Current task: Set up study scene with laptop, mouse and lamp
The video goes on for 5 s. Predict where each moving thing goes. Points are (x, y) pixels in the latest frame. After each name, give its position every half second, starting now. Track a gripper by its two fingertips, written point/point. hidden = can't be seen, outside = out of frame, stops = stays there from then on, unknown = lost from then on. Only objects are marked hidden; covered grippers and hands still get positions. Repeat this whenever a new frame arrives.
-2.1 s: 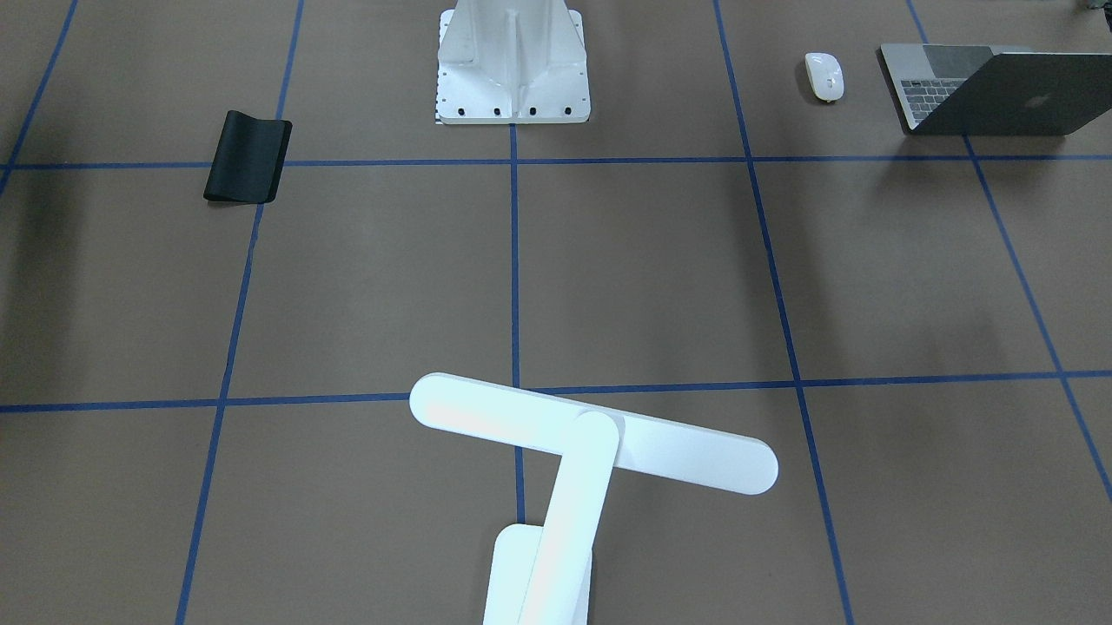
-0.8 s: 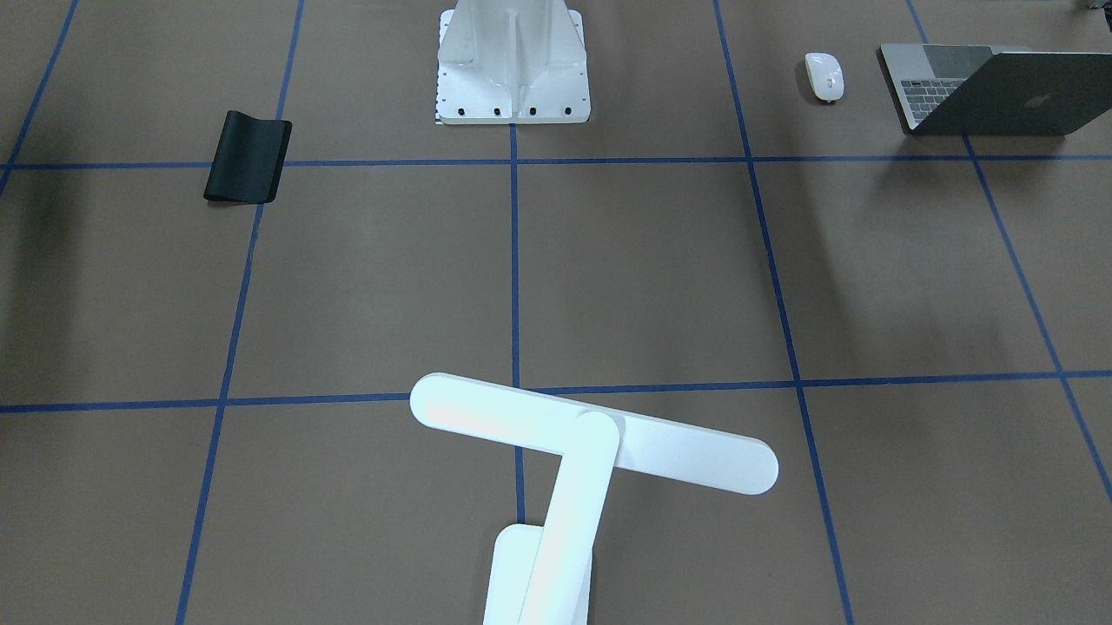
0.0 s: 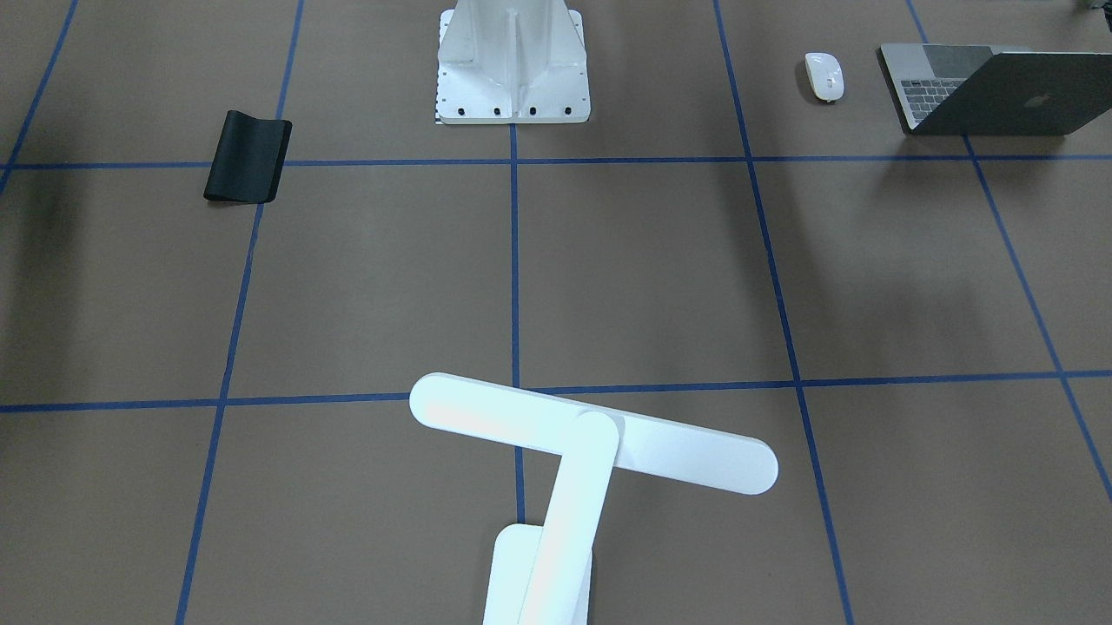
robot's left gripper: outside/(1104, 71) outside/(1089, 48) outside/(1068, 45) (1096, 80)/(1046, 41) (1086, 82)/(1042, 40) (1074, 85)/(1035, 39) (1071, 87)/(1037, 39) (1064, 89)/(1038, 40) (1052, 90)/(1033, 43) (1045, 87)/(1032, 56) (1039, 88)/(1031, 63)

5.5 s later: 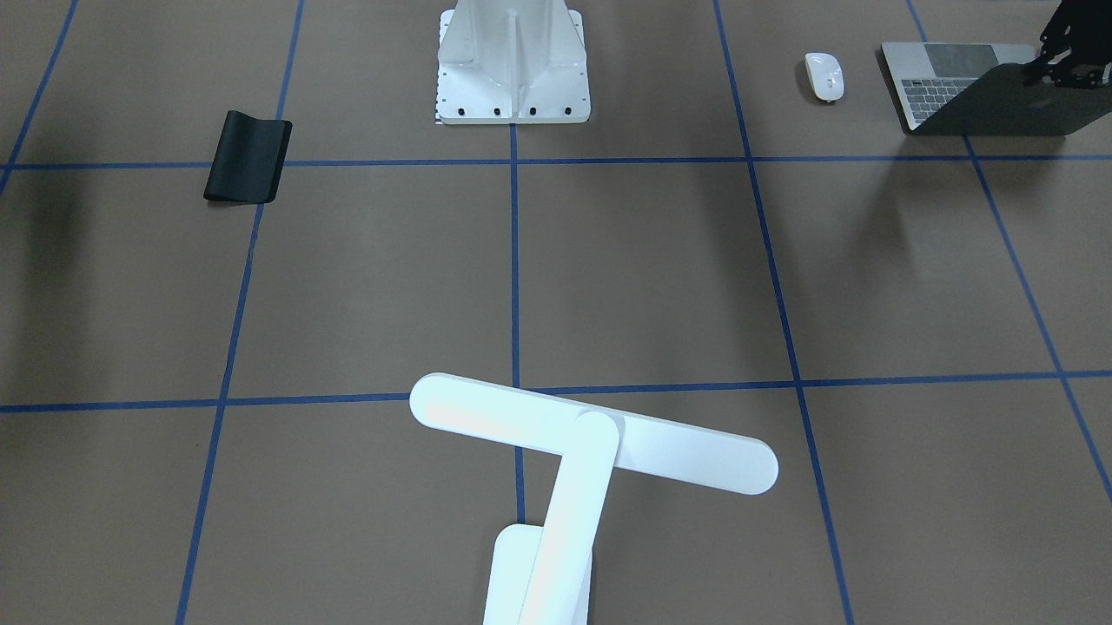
grey laptop: (997, 90) (990, 93) (983, 95) (981, 105) (991, 131) (984, 160) (971, 190) (957, 220) (913, 237) (859, 249) (805, 261)
robot's left gripper: (1031, 85)/(1026, 69) (1029, 78)/(1028, 75) (1029, 75)/(1028, 72) (1032, 82)/(1031, 79) (1060, 98)/(1058, 95) (1085, 132)/(1083, 129) (1087, 169)/(1084, 165) (979, 191)/(977, 187) (896, 190)/(894, 186) (816, 207)/(815, 202) (768, 233)/(767, 229)

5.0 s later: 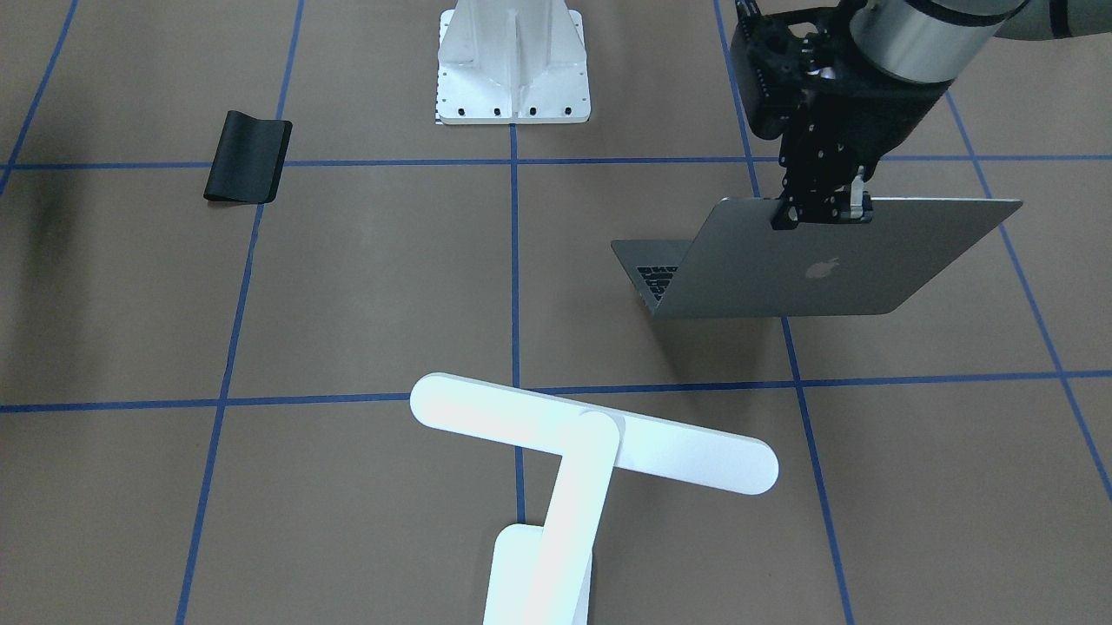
grey laptop: (808, 260) (752, 275) (734, 290) (735, 305) (737, 321) (730, 333) (724, 345) stops
robot's left gripper: (771, 232)/(770, 227) (708, 248)/(707, 244) (691, 254)/(690, 250) (700, 278)/(699, 273) (683, 292)/(682, 288) (684, 319)/(684, 315) (681, 342)/(680, 338) (682, 345)/(681, 341) stops

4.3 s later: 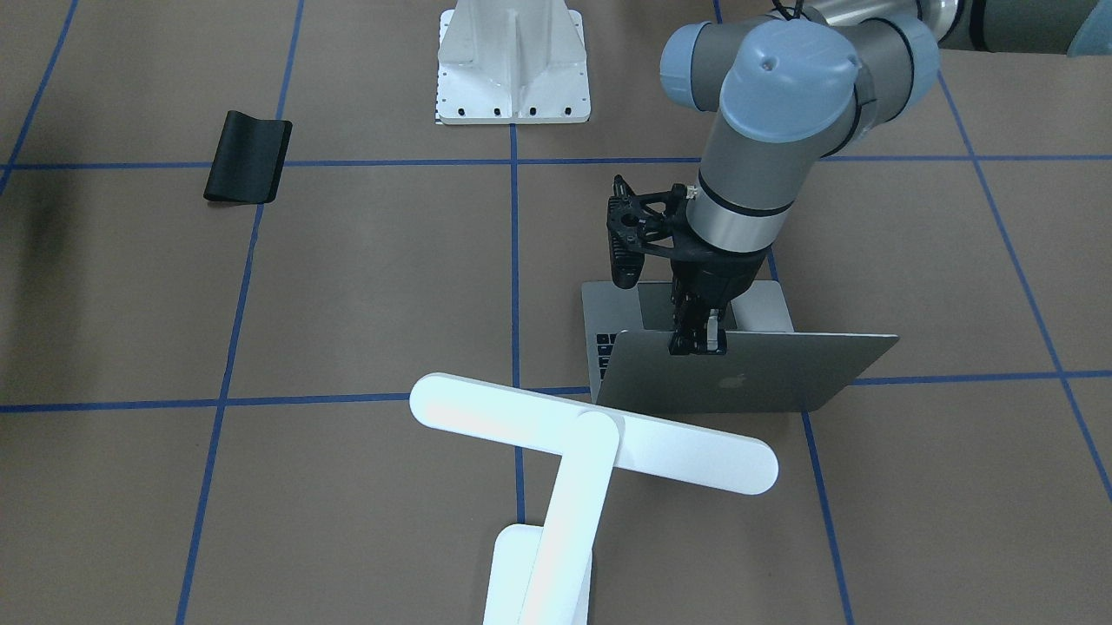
robot's left gripper: (679, 350)/(679, 346) (674, 348)/(674, 344) (675, 351)/(674, 347) (671, 355)/(670, 352) (671, 358)/(668, 345) (669, 356)/(664, 332) (713, 329)/(686, 270) (825, 280)/(775, 225) (955, 258)/(887, 220) (1049, 220)/(978, 204) (1059, 219)/(992, 206)
robot's right gripper: outside outside outside outside outside outside outside outside (13, 196)/outside (80, 129)/(13, 152) (145, 150)/(91, 162)

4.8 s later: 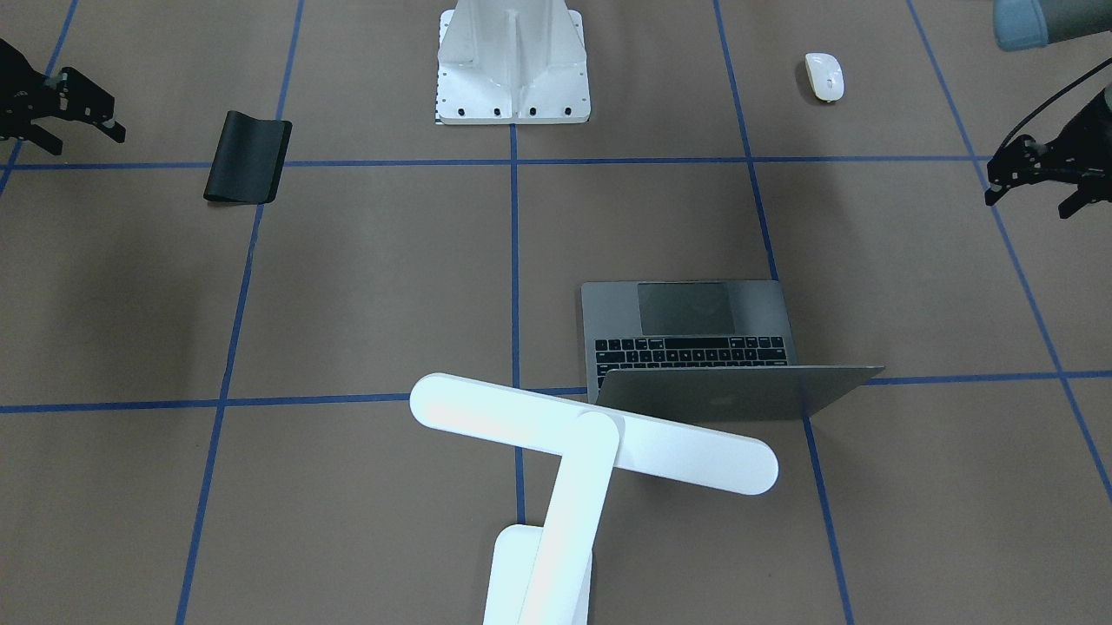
robot's left gripper: (1058, 213)/(989, 201) (1060, 224)/(993, 212) (1060, 223)/(993, 210) (1059, 224)/(992, 211) (1059, 226)/(992, 213) (1059, 227)/(993, 213) (1059, 228)/(993, 213) (1060, 230)/(993, 216) (1060, 234)/(994, 219) stops
robot's right gripper: (121, 138)/(63, 150) (187, 158)/(140, 172) (209, 157)/(163, 171) (226, 153)/(181, 166) (233, 149)/(190, 161) (236, 154)/(195, 164) (239, 159)/(200, 169) (234, 163)/(200, 171) (236, 166)/(210, 171) stops

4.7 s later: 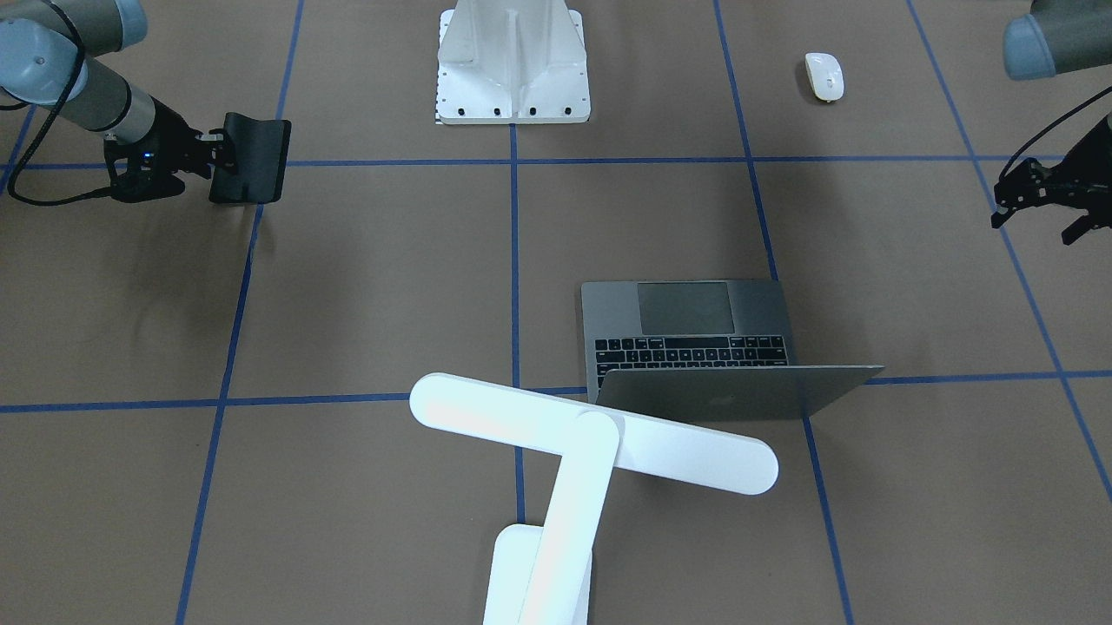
black mouse pad: (250, 160) (250, 160) (250, 160) (250, 160) (250, 160) (250, 160) (252, 160) (254, 160) (243, 178) (232, 196) (258, 224)
robot's left gripper: (1061, 240)/(996, 224) (1061, 241)/(996, 225) (1062, 241)/(996, 225) (1062, 241)/(996, 225) (1062, 241)/(996, 225) (1062, 241)/(996, 225) (1062, 241)/(996, 225) (1062, 241)/(996, 225) (1060, 241)/(995, 225) (1062, 238)/(997, 225) (1073, 200)/(1008, 200)
robot's right gripper: (237, 172)/(212, 176) (239, 170)/(214, 174) (242, 168)/(216, 172) (240, 168)/(214, 172) (240, 167)/(214, 172) (240, 167)/(214, 171) (233, 168)/(220, 170) (229, 169)/(223, 170) (226, 172)/(222, 173) (207, 178)/(204, 179) (230, 214)/(226, 215)

